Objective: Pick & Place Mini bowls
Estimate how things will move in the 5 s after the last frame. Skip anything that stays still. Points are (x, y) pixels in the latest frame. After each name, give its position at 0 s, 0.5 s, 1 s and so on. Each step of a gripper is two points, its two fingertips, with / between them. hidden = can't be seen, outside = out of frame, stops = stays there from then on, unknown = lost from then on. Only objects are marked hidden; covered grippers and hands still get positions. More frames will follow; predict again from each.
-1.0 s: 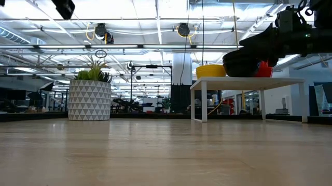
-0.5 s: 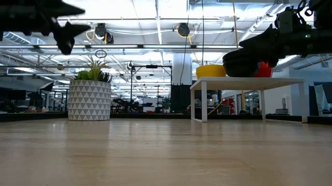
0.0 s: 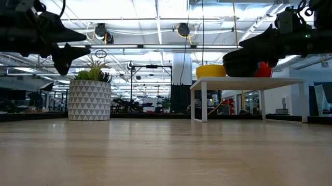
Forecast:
robot's left gripper: (91, 48)/(86, 36) (91, 49)/(85, 39) (91, 47)/(85, 37) (89, 38)/(82, 27) (85, 27)/(77, 14) stops
robot's right gripper: (242, 52)/(242, 57) (242, 52)/(242, 57) (247, 35)/(247, 42) (257, 20)/(256, 28) (265, 14)/(264, 22) (263, 20)/(264, 27) (264, 23)/(266, 30) stops

